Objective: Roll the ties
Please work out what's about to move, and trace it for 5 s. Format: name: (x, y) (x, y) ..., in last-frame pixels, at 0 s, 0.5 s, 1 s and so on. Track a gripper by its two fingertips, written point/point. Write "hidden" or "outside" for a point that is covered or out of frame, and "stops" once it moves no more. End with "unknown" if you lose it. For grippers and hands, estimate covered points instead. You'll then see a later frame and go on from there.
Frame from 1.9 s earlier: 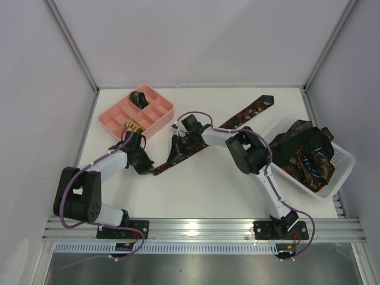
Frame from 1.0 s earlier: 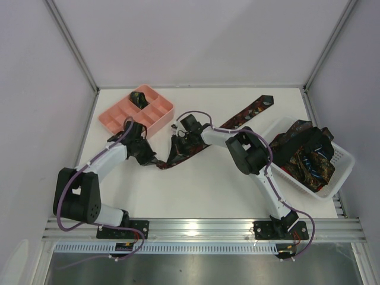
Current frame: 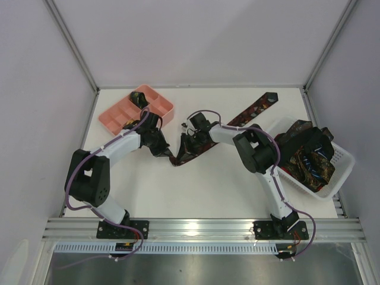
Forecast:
robot's left gripper: (171, 155)/(171, 155) (171, 155)/(171, 155) (170, 155)/(171, 155) (178, 151)/(178, 151) (183, 152)/(183, 152) (184, 152)/(184, 152) (189, 152)/(189, 152) (191, 153)/(191, 153) (189, 156)/(194, 154) (189, 157)/(194, 154) (190, 158)/(192, 157)
robot's right gripper: (177, 161)/(177, 161) (182, 156)/(182, 156) (182, 156)/(182, 156) (178, 162)/(178, 162) (184, 160)/(184, 160) (192, 157)/(192, 157) (192, 157)/(192, 157) (197, 154)/(197, 154) (201, 151)/(201, 151) (202, 150)/(202, 150) (196, 148)/(196, 148)

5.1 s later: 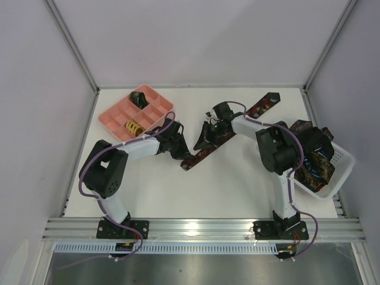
robot's left gripper: (191, 157)/(192, 157) (191, 157)/(191, 157) (184, 157)/(194, 154) (181, 156)/(197, 163) (184, 159)/(194, 165) (186, 161)/(189, 163) (185, 160)/(191, 164) (186, 160)/(191, 163) (183, 157)/(195, 166) (184, 157)/(195, 164) (188, 156)/(196, 161)
robot's right gripper: (195, 149)/(195, 149) (194, 157)/(194, 157) (196, 160)/(196, 160) (196, 160)/(196, 160) (196, 158)/(196, 158) (195, 155)/(195, 155) (194, 154)/(194, 154) (192, 154)/(192, 154) (193, 156)/(193, 156) (194, 150)/(194, 150) (202, 145)/(202, 145)

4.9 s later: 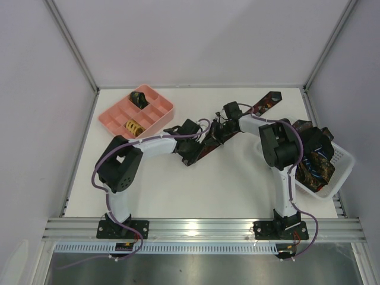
robot's left gripper: (188, 156)/(196, 161) (188, 154)/(200, 162) (181, 144)/(198, 152) (178, 156)/(181, 155) (183, 160)/(185, 160) (185, 157)/(187, 156) (186, 158)/(188, 157) stops
robot's right gripper: (200, 146)/(200, 146) (201, 146)/(201, 146) (201, 146)/(201, 146) (197, 147)/(197, 147) (195, 145)/(198, 147) (195, 150)/(199, 152) (194, 151)/(198, 153) (195, 152)/(197, 153) (198, 153)/(198, 153) (199, 152)/(199, 152) (203, 154)/(203, 154)

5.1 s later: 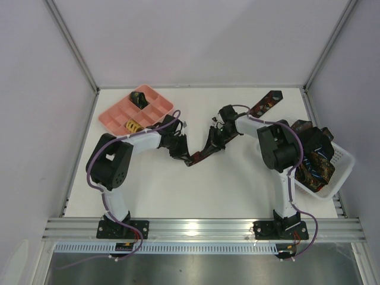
dark red patterned tie: (235, 126) (235, 126) (236, 126) (236, 126) (237, 125) (237, 125) (237, 126) (234, 132) (232, 137) stops
robot's left gripper: (188, 160)/(190, 159) (188, 160)/(190, 160) (188, 160)/(190, 160) (180, 168)/(190, 163) (184, 167)/(194, 158) (187, 165)/(193, 158) (190, 161)/(190, 161) (181, 162)/(181, 162) (179, 163)/(179, 163) (187, 158)/(187, 158) (183, 160)/(183, 160)
robot's right gripper: (203, 154)/(204, 154) (200, 151)/(201, 152) (199, 154)/(199, 154) (201, 154)/(201, 154) (201, 154)/(201, 154) (201, 154)/(201, 154) (200, 154)/(200, 154) (191, 161)/(191, 161) (187, 166)/(187, 166) (187, 166)/(187, 166) (196, 161)/(196, 161)

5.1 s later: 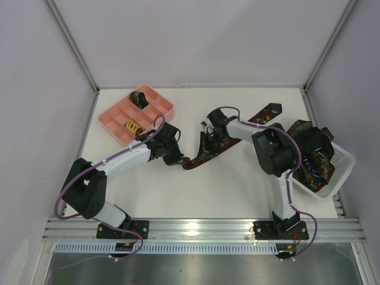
robot's left gripper: (183, 161)/(183, 161) (182, 162)/(182, 162) (188, 158)/(188, 158) (194, 158)/(194, 158) (195, 157)/(195, 157) (199, 156)/(199, 156) (198, 158)/(205, 156) (197, 158)/(205, 156) (197, 159)/(203, 157) (197, 159)/(203, 157) (191, 155)/(199, 153)
robot's right gripper: (197, 161)/(197, 161) (192, 162)/(192, 162) (190, 164)/(190, 164) (194, 164)/(194, 164) (201, 157)/(201, 157) (202, 157)/(202, 157) (208, 150)/(208, 150) (202, 146)/(202, 146) (197, 152)/(197, 152) (198, 156)/(198, 156) (199, 156)/(199, 156)

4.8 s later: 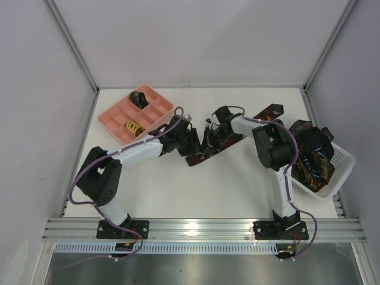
dark red patterned tie: (237, 134) (237, 134) (237, 134) (238, 134) (238, 134) (229, 142) (225, 144) stops
robot's left gripper: (195, 153)/(203, 152) (185, 167)/(194, 161) (187, 166)/(196, 158) (190, 164)/(196, 157) (193, 159)/(193, 159) (176, 165)/(176, 165) (169, 165)/(169, 165) (170, 159)/(170, 159) (177, 156)/(177, 156) (180, 156)/(180, 156) (187, 157)/(189, 156)
robot's right gripper: (198, 156)/(198, 156) (200, 156)/(200, 156) (200, 156)/(200, 156) (201, 155)/(201, 155) (199, 156)/(199, 156) (190, 162)/(190, 162) (184, 160)/(184, 160) (179, 162)/(179, 162) (178, 161)/(178, 161) (193, 156)/(193, 156) (202, 154)/(202, 154)

